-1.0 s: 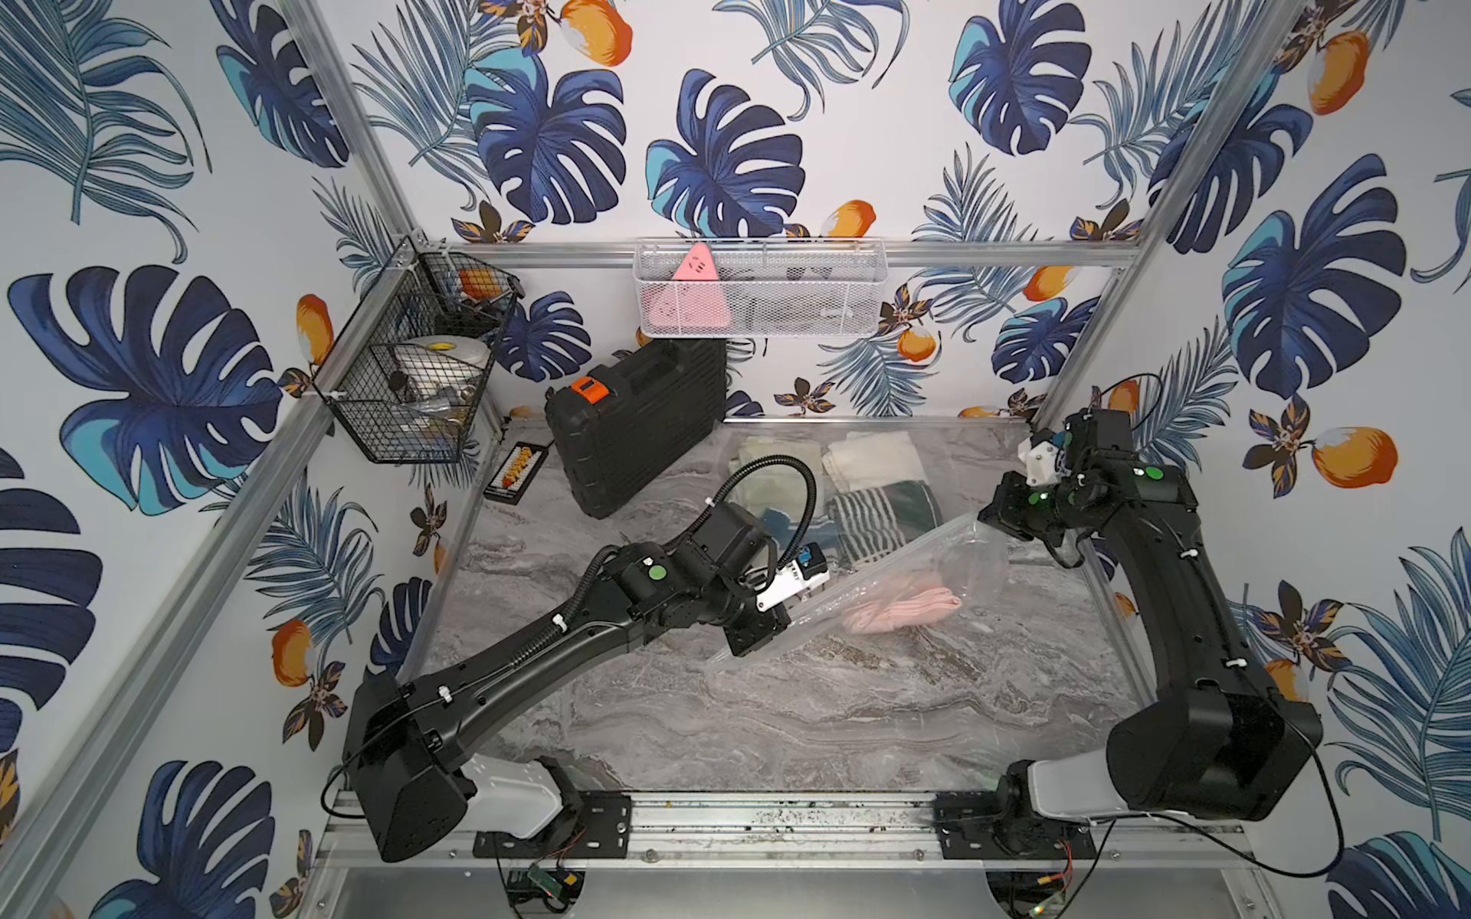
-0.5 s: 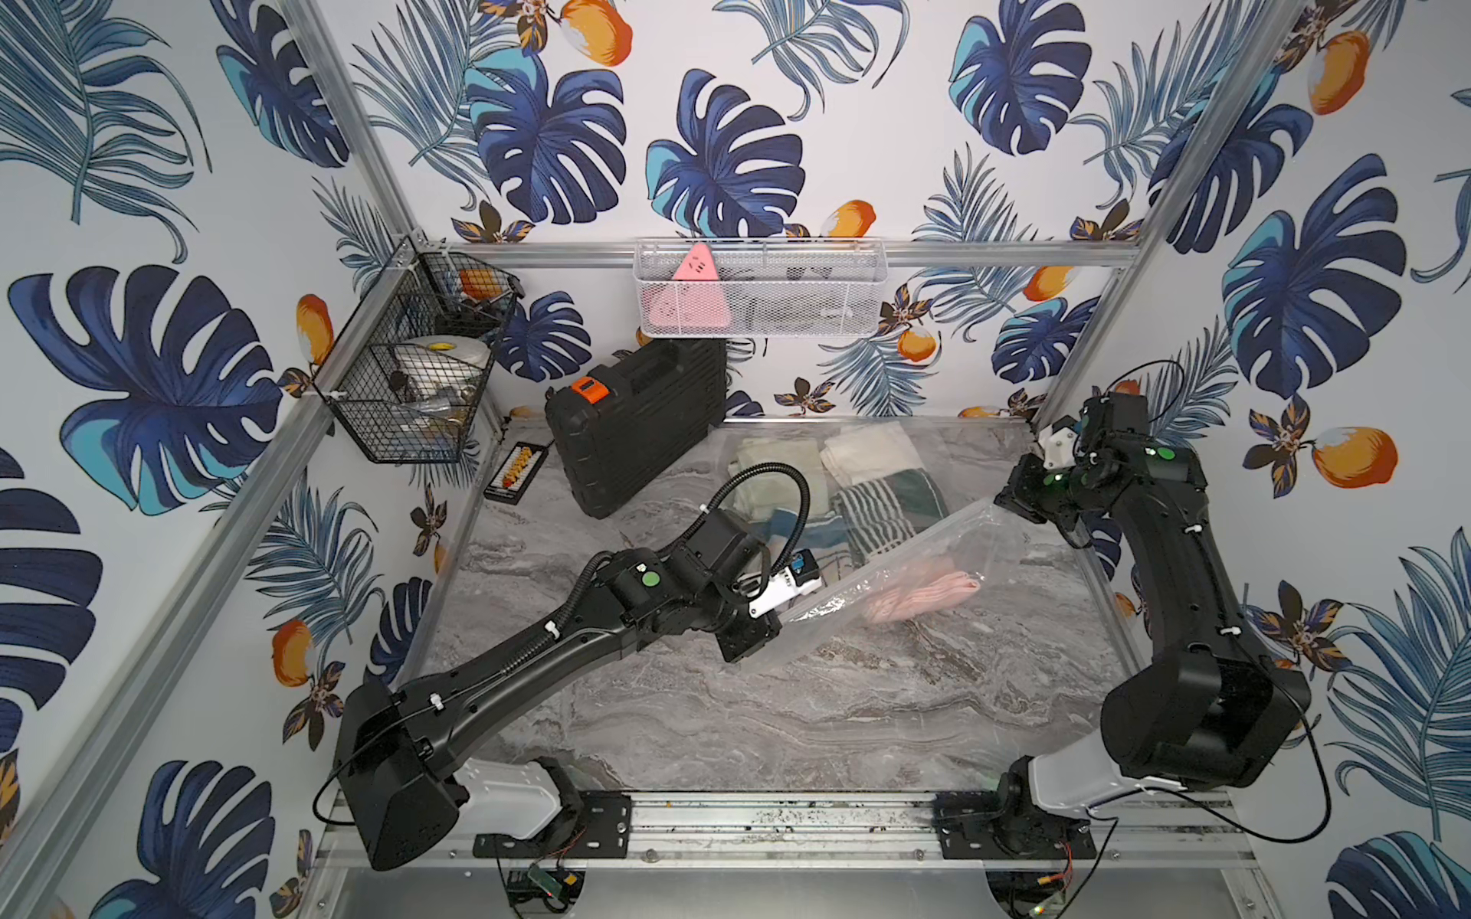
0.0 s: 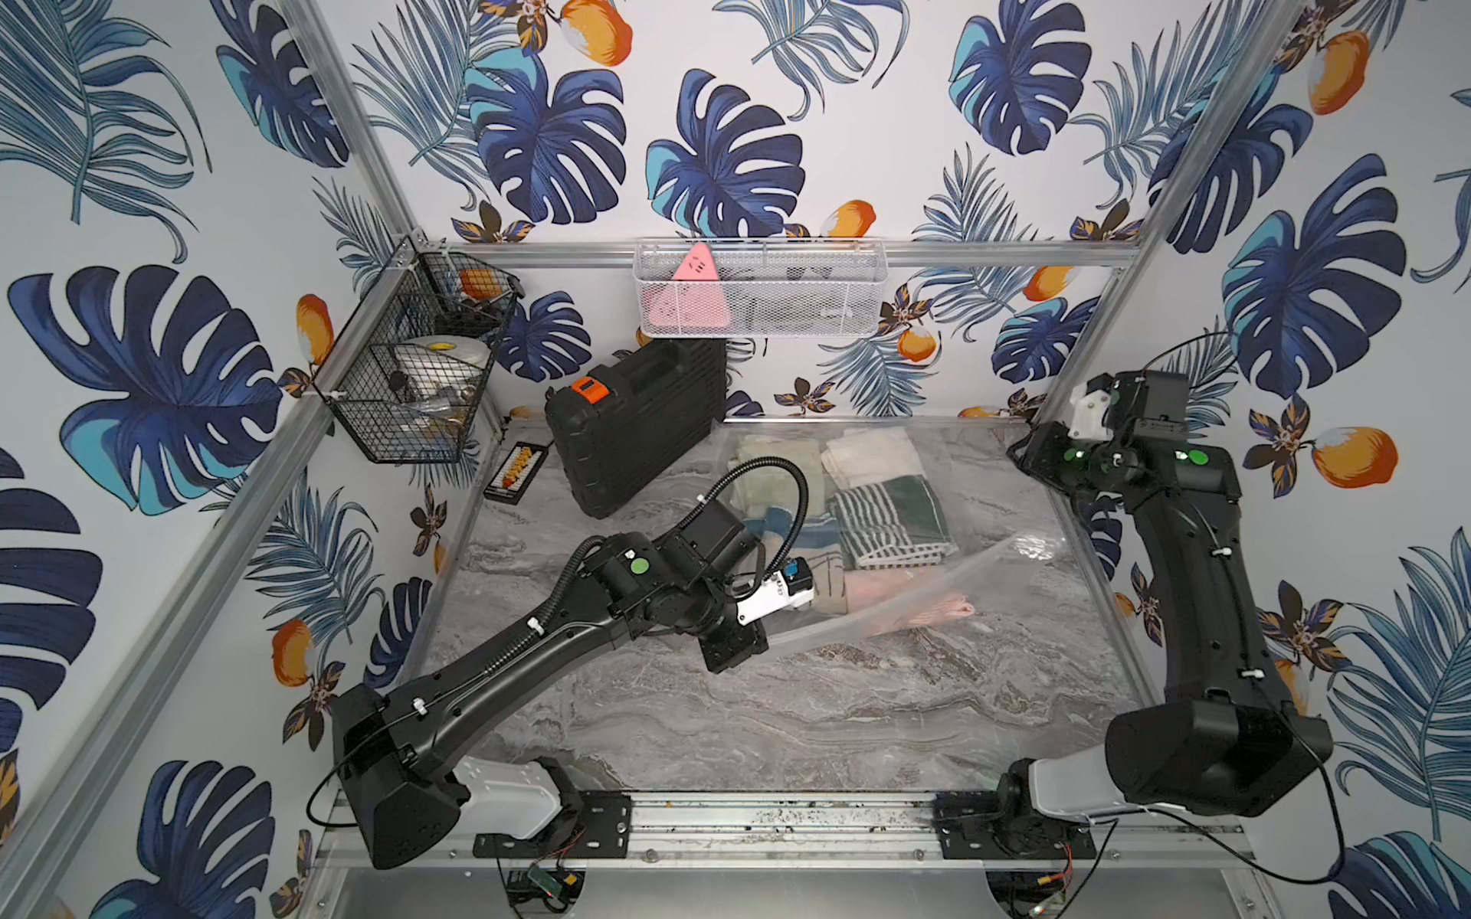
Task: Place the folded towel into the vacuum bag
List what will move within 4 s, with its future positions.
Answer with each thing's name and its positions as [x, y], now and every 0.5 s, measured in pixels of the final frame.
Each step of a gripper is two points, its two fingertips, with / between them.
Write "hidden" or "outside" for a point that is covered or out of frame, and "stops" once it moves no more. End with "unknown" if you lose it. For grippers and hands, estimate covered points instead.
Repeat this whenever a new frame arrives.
clear vacuum bag: [864, 547] [868, 600] [858, 589] stops
robot's left gripper: [762, 640]/[766, 649] [785, 600]/[797, 616] [769, 595]/[784, 608] [748, 566]/[770, 584] [614, 546]/[668, 550] [576, 529]/[632, 526] [580, 551]/[635, 553] stops
robot's right gripper: [1009, 448]/[1032, 461] [879, 563]/[896, 567] [835, 571]/[848, 578] [851, 530]/[877, 537] [958, 555]/[1006, 568] [949, 570]/[992, 581] [931, 546]/[984, 554] stops

